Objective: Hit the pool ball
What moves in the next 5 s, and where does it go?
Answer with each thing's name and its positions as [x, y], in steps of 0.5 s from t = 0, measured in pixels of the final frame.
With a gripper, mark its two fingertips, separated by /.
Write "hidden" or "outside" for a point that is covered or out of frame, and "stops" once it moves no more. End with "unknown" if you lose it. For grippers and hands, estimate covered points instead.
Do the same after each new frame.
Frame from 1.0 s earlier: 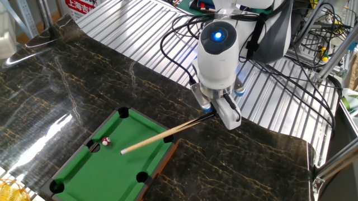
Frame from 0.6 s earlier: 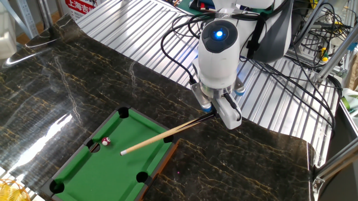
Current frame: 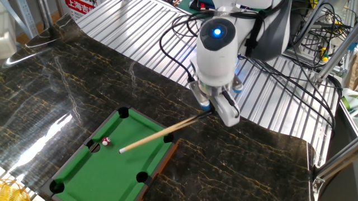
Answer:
wooden pool cue: [169, 130] [166, 123] [161, 119] [157, 116] [158, 116] [158, 116] [155, 118] [151, 120] [149, 123] [150, 128] [146, 134]
gripper: [215, 112]/[217, 115] [210, 102]/[212, 104] [205, 96]/[207, 99] [199, 94]/[201, 97] [199, 94]/[201, 96] [200, 94]/[201, 96] [199, 94]/[201, 97] [193, 96]/[195, 99] [191, 100]/[193, 102] [191, 101]/[193, 104] [189, 102]/[191, 105]

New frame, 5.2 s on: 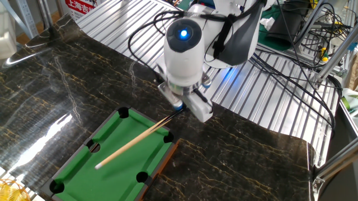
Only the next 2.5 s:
wooden pool cue: [143, 137] [137, 145] [132, 154] [129, 158] stops
gripper: [184, 106]/[187, 109] [178, 115]/[180, 118] [173, 122]/[176, 124] [170, 121]/[173, 124] [166, 123]/[169, 125] [166, 123]/[169, 126]

